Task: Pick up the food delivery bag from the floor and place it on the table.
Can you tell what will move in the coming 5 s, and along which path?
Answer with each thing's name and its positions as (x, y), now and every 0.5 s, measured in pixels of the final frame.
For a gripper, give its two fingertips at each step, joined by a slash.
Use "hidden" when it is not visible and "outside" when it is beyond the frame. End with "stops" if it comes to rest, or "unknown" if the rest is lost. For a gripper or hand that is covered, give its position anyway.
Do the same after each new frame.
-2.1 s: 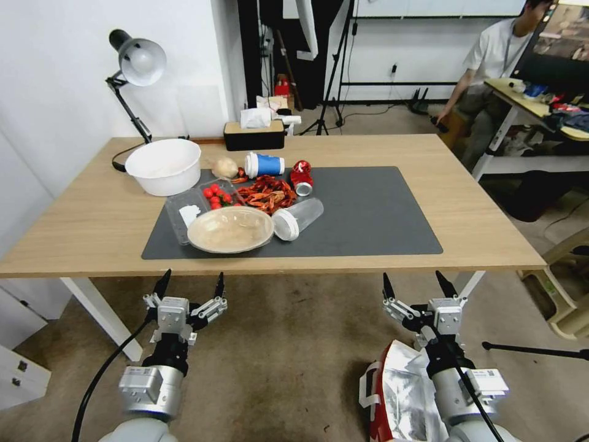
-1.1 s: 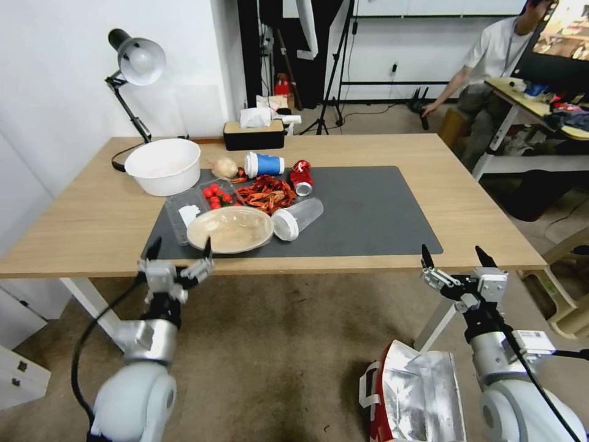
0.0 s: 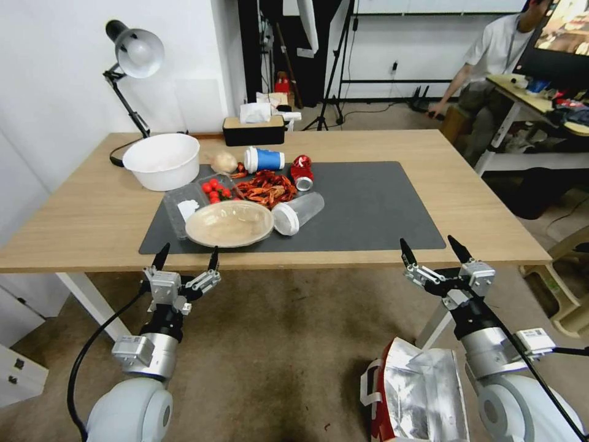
red and white delivery bag: (417, 397) (419, 395) (422, 394) (424, 392) (427, 390) (429, 388) (431, 386) (433, 385) (435, 383) (437, 382) (440, 380)
robot's left gripper: (171, 244)/(218, 247) (172, 246)/(219, 249) (172, 247)/(219, 251) (174, 248)/(221, 252) (177, 247)/(224, 252) (179, 249)/(226, 253) stops

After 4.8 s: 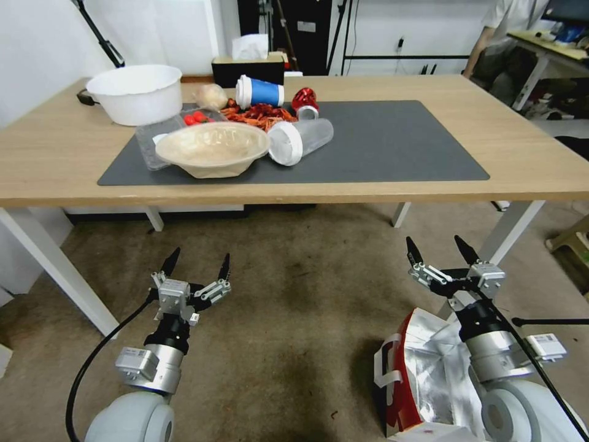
red and white delivery bag: (439, 381) (441, 379) (443, 377) (446, 376) (450, 374) (453, 372) (458, 370) stops
robot's right gripper: (456, 237)/(410, 238) (455, 238)/(409, 240) (455, 240)/(409, 241) (459, 240)/(412, 241) (459, 240)/(412, 241) (459, 240)/(412, 241) (460, 240)/(413, 241) (460, 239)/(413, 240) (491, 241)/(439, 241) (518, 263)/(463, 265) (529, 280)/(475, 281)

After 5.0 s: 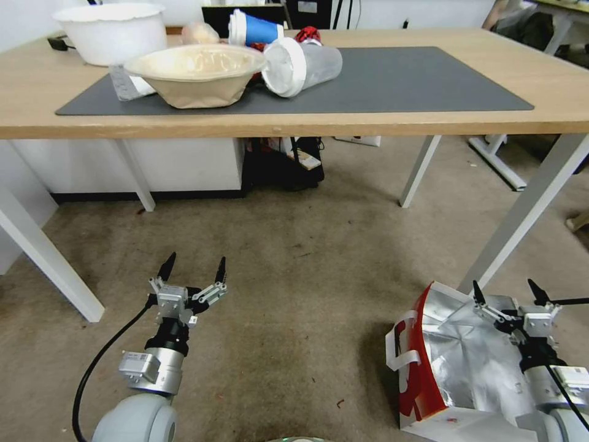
red and white delivery bag: (460, 369) (460, 369) (460, 369) (460, 369) (462, 369) (459, 360) (456, 350) (440, 334) (429, 327) (416, 321) (402, 321)
robot's left gripper: (177, 253)/(225, 258) (177, 257)/(224, 260) (175, 258)/(223, 261) (174, 258)/(223, 261) (174, 258)/(222, 262) (173, 258)/(221, 261) (173, 259)/(221, 262) (169, 260)/(218, 263) (168, 258)/(217, 261) (167, 251)/(216, 254) (165, 247)/(216, 251)
robot's right gripper: (529, 280)/(475, 281) (544, 301)/(491, 300) (547, 309)/(495, 307) (538, 311)/(502, 307) (518, 313)/(511, 312) (513, 313)/(512, 313) (493, 282)/(492, 282) (473, 254)/(473, 254) (455, 237)/(455, 237) (439, 226)/(439, 226) (429, 228)/(429, 228)

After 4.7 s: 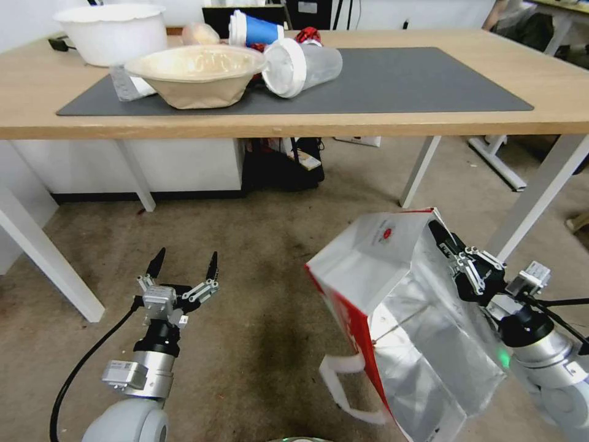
red and white delivery bag: (410, 319) (397, 323) (387, 328) (387, 331) (387, 332) (387, 334) stops
robot's left gripper: (167, 249)/(217, 253) (165, 246)/(216, 250) (167, 247)/(218, 252) (171, 246)/(222, 253) (169, 245)/(220, 252) (162, 247)/(214, 253) (161, 246)/(214, 252) (161, 245)/(214, 251) (155, 244)/(209, 249) stops
robot's right gripper: (434, 225)/(434, 226) (427, 231)/(427, 231) (426, 236)/(426, 236) (426, 241)/(426, 241) (428, 242)/(428, 242) (427, 245)/(427, 246) (428, 251)/(428, 251) stops

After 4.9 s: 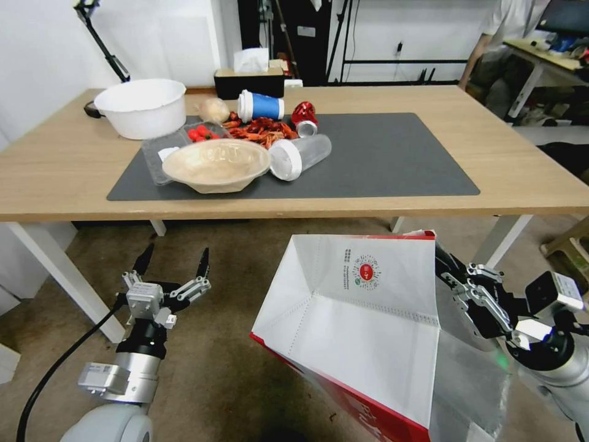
red and white delivery bag: (385, 337) (384, 337) (383, 338) (382, 337) (380, 336) (378, 336) (377, 336) (379, 331) (391, 297) (406, 242) (434, 188)
robot's left gripper: (155, 244)/(208, 249) (153, 242)/(207, 247) (154, 240)/(208, 246) (155, 240)/(209, 246) (156, 240)/(210, 246) (160, 242)/(212, 248) (162, 243)/(213, 249) (161, 243)/(214, 249) (154, 242)/(209, 249) (167, 249)/(221, 261) (165, 251)/(219, 261)
robot's right gripper: (427, 251)/(427, 251) (429, 249)/(429, 249) (430, 251)/(430, 252) (430, 250)/(430, 250) (429, 248)/(429, 249) (426, 252)/(426, 252) (422, 251)/(422, 251) (426, 249)/(426, 249) (462, 206)/(463, 206) (510, 110)/(510, 110) (539, 59)/(539, 59)

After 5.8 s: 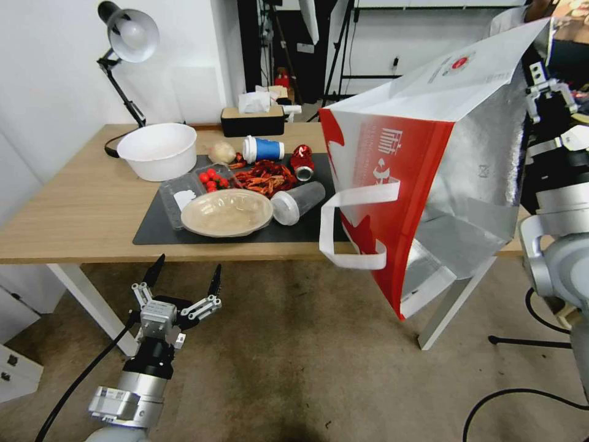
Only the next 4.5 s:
red and white delivery bag: (428, 168) (430, 156) (431, 152) (435, 151) (431, 144) (410, 140) (399, 140) stops
robot's right gripper: (532, 46)/(532, 46) (521, 59)/(521, 59) (521, 66)/(521, 66) (528, 69)/(528, 68) (525, 72)/(523, 67) (524, 75)/(516, 48) (524, 95)/(500, 70) (511, 130)/(471, 121) (474, 173)/(428, 171) (453, 221)/(409, 221)

